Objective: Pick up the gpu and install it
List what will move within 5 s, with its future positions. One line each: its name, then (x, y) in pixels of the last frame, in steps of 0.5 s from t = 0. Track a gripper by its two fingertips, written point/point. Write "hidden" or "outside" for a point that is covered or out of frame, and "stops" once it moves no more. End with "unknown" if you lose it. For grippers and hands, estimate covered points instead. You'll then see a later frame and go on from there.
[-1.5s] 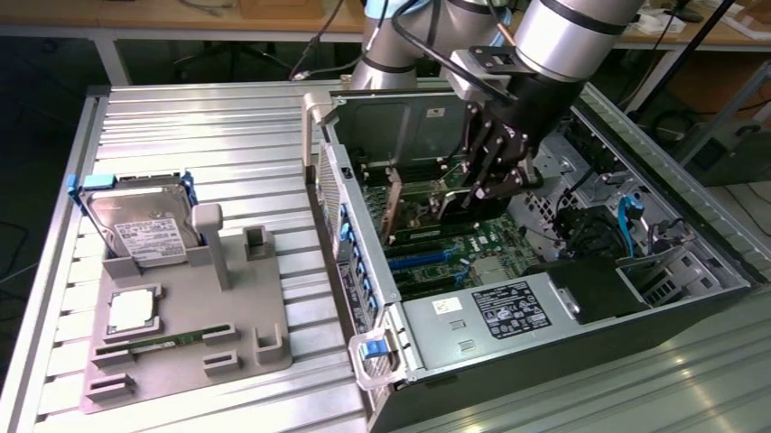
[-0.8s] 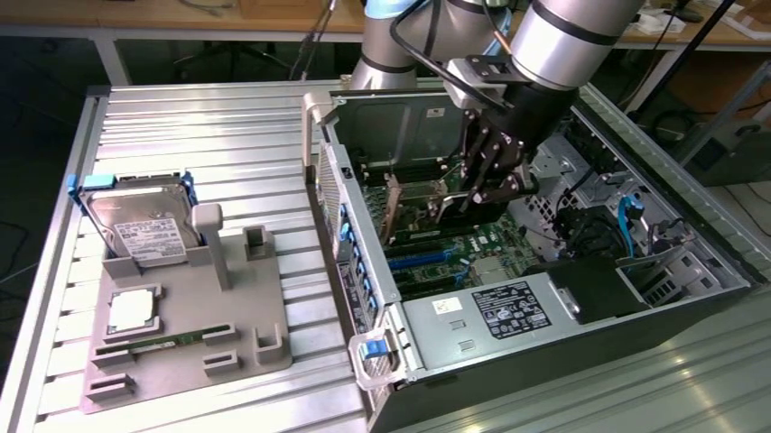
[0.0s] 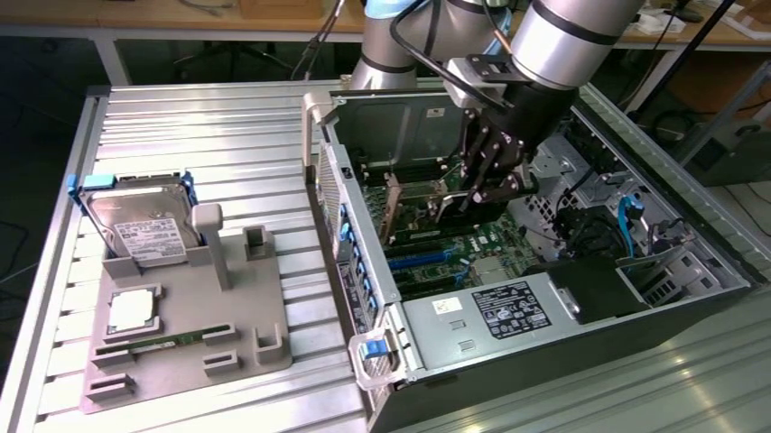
black graphics card: (446, 208) (445, 210) (444, 213) (442, 216) (439, 220) (436, 225) (433, 226) (430, 228) stops
gripper: (461, 195)/(467, 206) (462, 196)/(467, 206) (462, 197)/(467, 208) (460, 201)/(465, 212) (455, 206)/(461, 216) (452, 209)/(457, 220) (448, 212)/(453, 223) (445, 213)/(450, 224) (442, 214)/(447, 224) stops

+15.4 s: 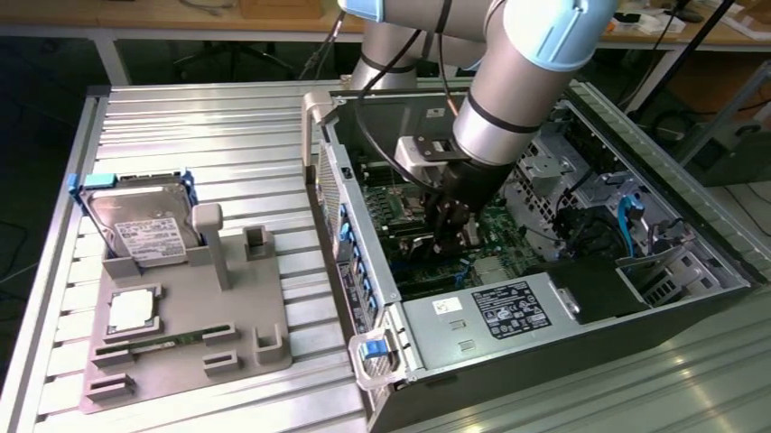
gripper: (424, 239)/(429, 252) (425, 232)/(432, 251) (428, 220)/(436, 239) (430, 225)/(434, 235) (432, 230)/(432, 230) (432, 230)/(433, 231) (433, 231)/(433, 231) (433, 231)/(433, 231) (431, 231)/(431, 232) (425, 232)/(425, 232) (424, 233)/(425, 233)

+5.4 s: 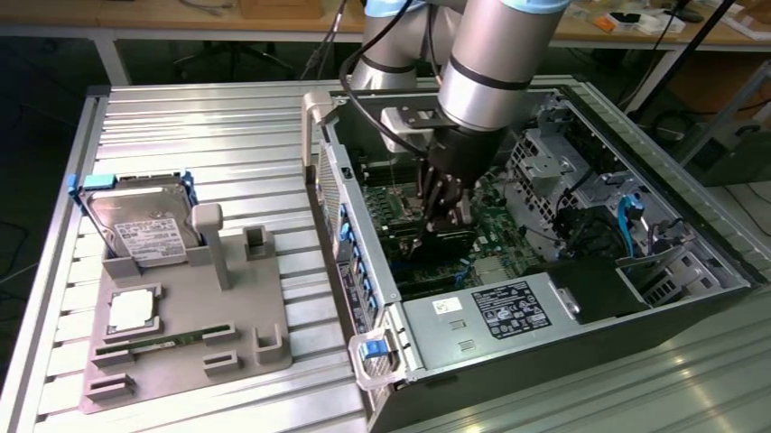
gripper: (424, 234)/(424, 234) (423, 236)/(423, 237) (422, 238)/(422, 238) (422, 239)/(422, 239) (422, 239)/(422, 239) (423, 235)/(423, 236) (424, 229)/(425, 229) (422, 226)/(422, 226) (414, 225)/(414, 225) (402, 225)/(402, 226) (389, 226)/(389, 226)

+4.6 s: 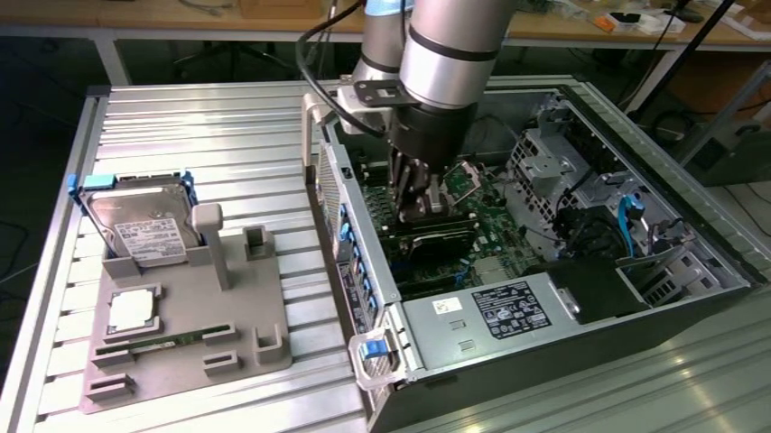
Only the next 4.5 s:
gripper: (399, 226)/(399, 226) (387, 226)/(387, 227) (378, 223)/(379, 224) (372, 222)/(372, 222) stops

